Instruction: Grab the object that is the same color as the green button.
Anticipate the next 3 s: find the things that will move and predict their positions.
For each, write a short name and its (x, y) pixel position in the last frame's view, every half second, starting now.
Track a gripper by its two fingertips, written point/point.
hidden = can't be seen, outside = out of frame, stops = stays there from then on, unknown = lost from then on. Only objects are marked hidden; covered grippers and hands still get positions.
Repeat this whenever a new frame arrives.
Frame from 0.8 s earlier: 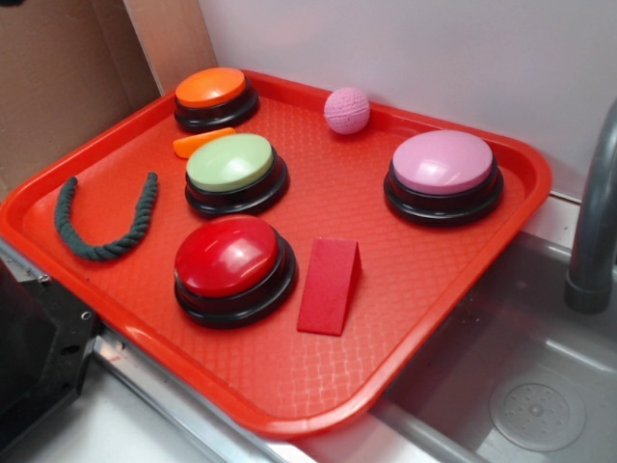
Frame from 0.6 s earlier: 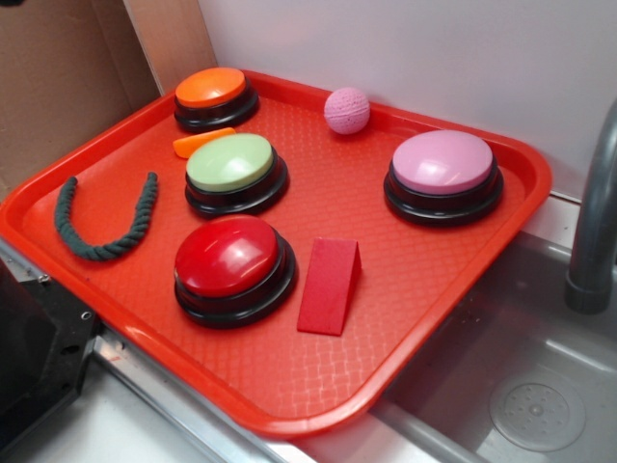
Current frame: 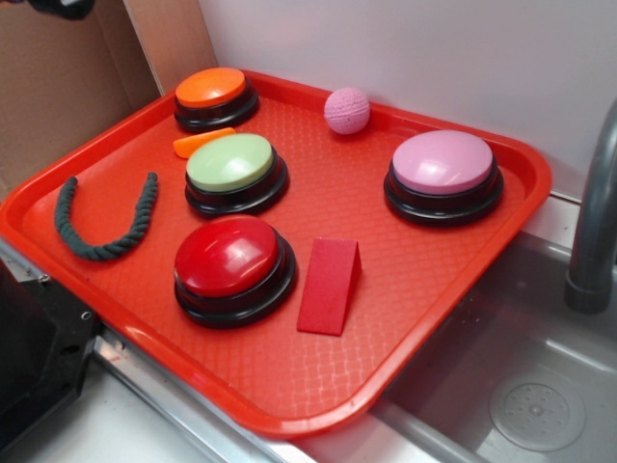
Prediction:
dark green rope: (106, 224) (106, 224) (106, 224) (103, 225) (98, 227) (94, 224) (99, 198)
black robot gripper: (76, 17)/(58, 7) (95, 108)/(78, 91) (101, 181)/(88, 160) (103, 228)/(93, 206) (104, 257)/(97, 236) (103, 269)/(98, 249) (98, 213)/(91, 197)

